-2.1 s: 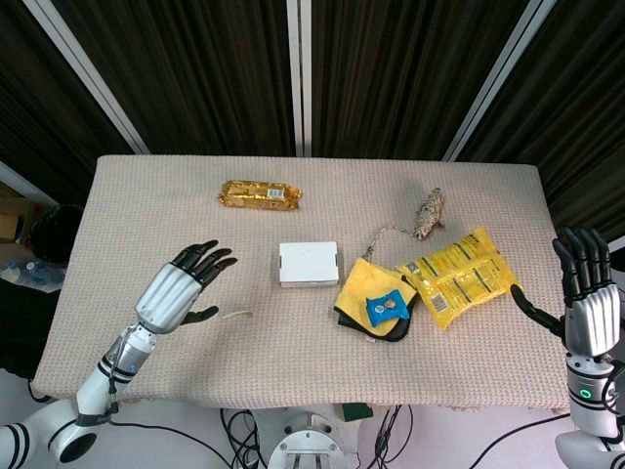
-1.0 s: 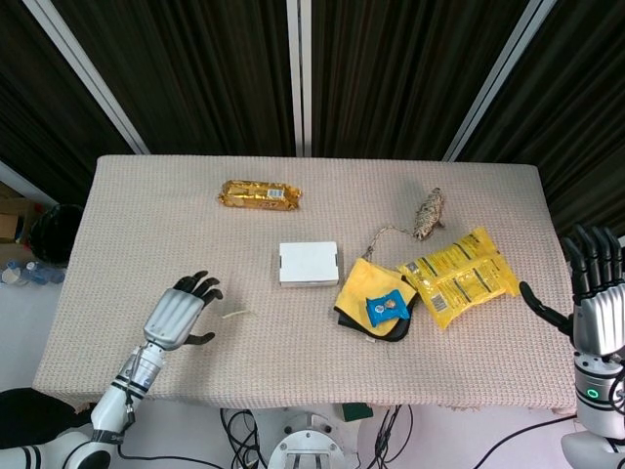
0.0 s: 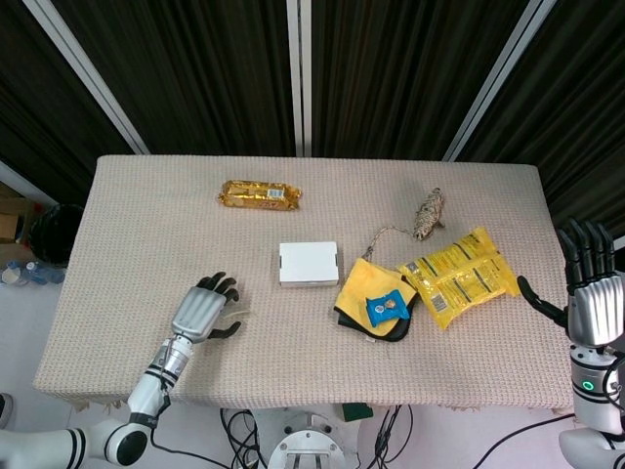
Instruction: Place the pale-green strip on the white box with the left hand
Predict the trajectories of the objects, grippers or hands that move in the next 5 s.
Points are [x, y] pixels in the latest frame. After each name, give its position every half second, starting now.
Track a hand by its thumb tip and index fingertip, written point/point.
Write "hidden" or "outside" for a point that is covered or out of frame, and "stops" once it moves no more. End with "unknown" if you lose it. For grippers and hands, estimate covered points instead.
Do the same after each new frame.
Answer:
pale-green strip: [236, 314] [236, 314] [236, 314] [236, 314] [237, 313] [237, 312] [243, 306] [264, 278] [284, 262] [299, 264] [306, 262]
left robot hand: [240, 323]/[237, 300] [241, 320]/[238, 302] [239, 318]/[238, 305] [237, 316]/[238, 309] [239, 315]/[239, 309] [240, 312]/[240, 309] [245, 305]/[246, 301] [266, 278]/[267, 274] [286, 263]/[287, 259] [301, 265]/[303, 261] [308, 264]/[313, 257]
right robot hand: [520, 278]/[560, 232] [522, 277]/[559, 231] [524, 276]/[560, 230] [525, 275]/[562, 230] [523, 275]/[561, 229] [523, 274]/[560, 228] [524, 274]/[562, 227] [532, 272]/[575, 226] [540, 270]/[586, 224] [544, 269]/[591, 222] [548, 268]/[595, 221]

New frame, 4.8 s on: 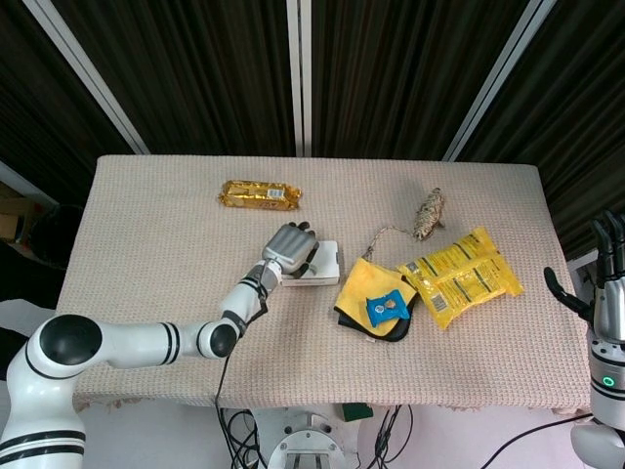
left robot hand: [308, 265]/[310, 260] [310, 263]/[317, 252] [309, 266]/[320, 251] [287, 273]/[301, 243] [211, 279]/[216, 234] [144, 285]/[137, 233] [125, 288]/[114, 235] [122, 290]/[110, 238] stops
right robot hand: [547, 269]/[594, 222] [549, 268]/[597, 221] [540, 270]/[585, 224] [520, 275]/[550, 227] [465, 281]/[462, 238] [390, 285]/[364, 253] [345, 290]/[315, 265] [336, 294]/[306, 271] stops

